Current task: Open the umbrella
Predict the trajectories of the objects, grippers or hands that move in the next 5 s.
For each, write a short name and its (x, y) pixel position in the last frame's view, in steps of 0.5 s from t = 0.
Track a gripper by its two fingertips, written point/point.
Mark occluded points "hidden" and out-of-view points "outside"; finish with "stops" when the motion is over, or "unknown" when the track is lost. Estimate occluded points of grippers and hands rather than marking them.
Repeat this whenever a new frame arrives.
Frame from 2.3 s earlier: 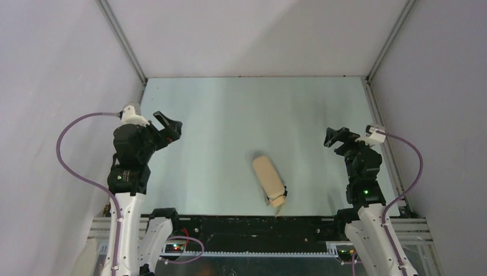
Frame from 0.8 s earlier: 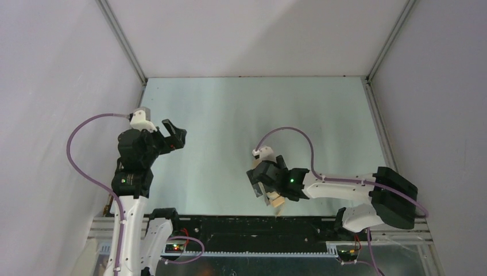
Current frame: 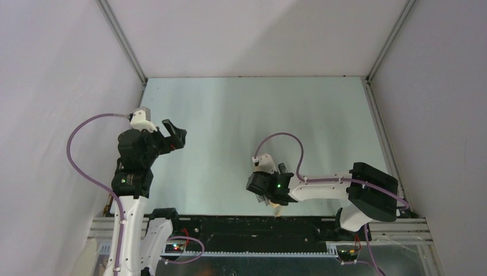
beige folded umbrella in case: (269, 181) (264, 174) (257, 166) (251, 158) (250, 158) (250, 157) (245, 160) (243, 170) (243, 173) (245, 167) (246, 161)
left gripper: (165, 120)/(185, 132) (186, 128)/(203, 137) (211, 136)/(224, 143) (235, 145)/(245, 148) (243, 148)/(253, 151) (244, 149)/(253, 150) (244, 155)/(250, 157) (243, 165)/(248, 170) (243, 171)/(248, 177) (243, 172)/(249, 179) (243, 172)/(249, 180)
right gripper: (259, 201)/(282, 191) (256, 193)/(276, 184) (252, 184)/(269, 177) (248, 175)/(263, 170) (248, 175)/(263, 169) (249, 175)/(267, 162) (257, 167)/(271, 152) (251, 166)/(262, 149) (245, 165)/(256, 148) (247, 159)/(259, 146) (249, 153)/(261, 144)

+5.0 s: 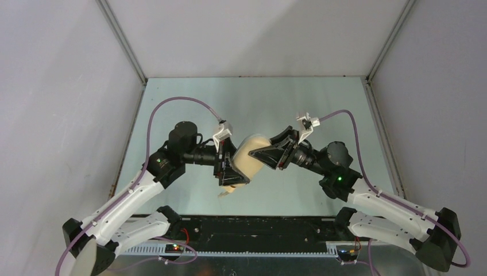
beige folded umbrella in case: (247, 162) (246, 158) (250, 151) (251, 145) (252, 147) (252, 147) (251, 147) (251, 146) (252, 149) (253, 154) (253, 158)
left gripper: (243, 172)/(250, 181) (244, 169)/(250, 176) (246, 161)/(253, 168) (247, 156)/(254, 162) (248, 156)/(255, 162) (248, 156)/(256, 162) (248, 156)/(256, 162) (248, 156)/(256, 162) (248, 158)/(256, 164) (249, 162)/(256, 170) (248, 166)/(255, 174)
right gripper: (249, 153)/(261, 144) (250, 150)/(264, 140) (259, 155)/(274, 138) (261, 173)/(276, 157) (255, 171)/(267, 157) (253, 169)/(261, 159) (254, 167)/(258, 161) (256, 163)/(259, 160) (263, 158)/(266, 155) (272, 152)/(274, 149) (275, 150)/(278, 147)

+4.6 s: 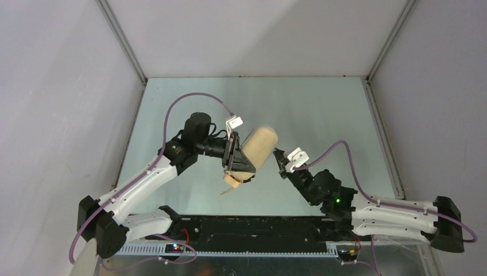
beige folded umbrella in case: (253, 155) (253, 159) (251, 165) (251, 171) (251, 181) (253, 180) (258, 169) (263, 154) (262, 146) stops
left gripper: (249, 163)/(256, 171) (248, 167)/(255, 175) (246, 172)/(252, 181) (245, 177)/(250, 187) (246, 188)/(250, 198) (243, 181)/(249, 193) (237, 157)/(248, 174) (232, 144)/(244, 160) (230, 140)/(244, 153) (232, 145)/(252, 156) (239, 144)/(258, 153)
right gripper: (273, 151)/(275, 148) (276, 151)/(280, 147) (280, 153)/(292, 143) (283, 157)/(302, 140) (267, 183)/(276, 159) (262, 186)/(271, 164) (267, 175)/(280, 160) (269, 162)/(288, 152) (266, 157)/(289, 148) stops

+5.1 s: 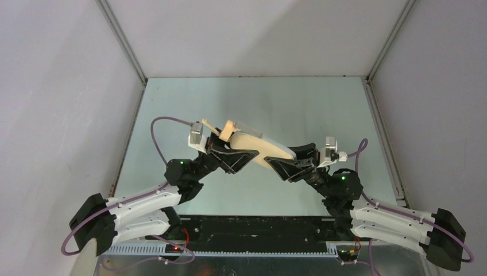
beige folded umbrella in case: (259, 146) (261, 145) (260, 145) (247, 137) (242, 136) (237, 135) stops
left gripper: (240, 144)/(259, 152) (246, 143)/(260, 148) (250, 143)/(261, 146) (240, 135)/(248, 136) (234, 134)/(242, 136) (230, 133)/(238, 135) stops
right gripper: (264, 158)/(288, 148) (266, 156)/(290, 146) (270, 161)/(286, 142) (265, 166)/(284, 149) (252, 165)/(271, 152) (244, 163)/(260, 155) (250, 161)/(257, 157) (251, 161)/(256, 158) (254, 159)/(257, 157) (255, 158)/(259, 156) (257, 157)/(261, 154)

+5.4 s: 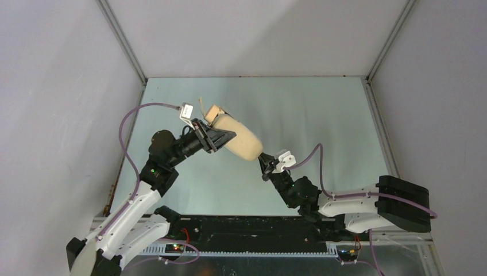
beige folded umbrella in case: (236, 134) (237, 138) (239, 141) (240, 145) (240, 150) (242, 152) (243, 156) (245, 161) (246, 164) (248, 165) (247, 161)
left gripper: (229, 133)/(237, 134) (231, 136)/(238, 138) (234, 139)/(240, 142) (235, 144)/(241, 146) (236, 148)/(241, 151) (237, 150)/(244, 153) (239, 154)/(246, 158) (241, 159)/(247, 162) (243, 162)/(249, 166) (245, 163)/(252, 168) (244, 159)/(251, 163)
right gripper: (258, 156)/(262, 153) (259, 158)/(263, 155) (261, 160)/(264, 157) (260, 163)/(263, 160) (259, 167)/(261, 165) (259, 171)/(261, 169) (259, 171)/(261, 168) (259, 168)/(261, 165) (260, 164)/(262, 162) (261, 171)/(264, 167) (258, 171)/(266, 163)

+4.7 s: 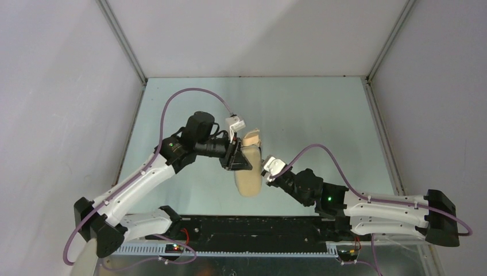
beige folded umbrella in case: (249, 165) (247, 159) (244, 154) (242, 150) (239, 148) (239, 146) (239, 146) (254, 144) (285, 140) (298, 146) (298, 146)
left gripper: (246, 163)/(253, 168) (244, 157)/(250, 161) (241, 151)/(247, 155) (239, 147)/(245, 151) (237, 146)/(243, 150) (236, 144)/(241, 148) (236, 144)/(241, 148) (227, 147)/(237, 149) (210, 161)/(226, 144) stops
right gripper: (262, 175)/(264, 170) (256, 170)/(266, 159) (251, 165)/(268, 149) (242, 162)/(263, 147) (230, 162)/(251, 152) (228, 162)/(248, 152) (231, 160)/(247, 152) (247, 158)/(263, 151) (278, 154)/(294, 151) (288, 157)/(308, 155) (284, 158)/(312, 156)

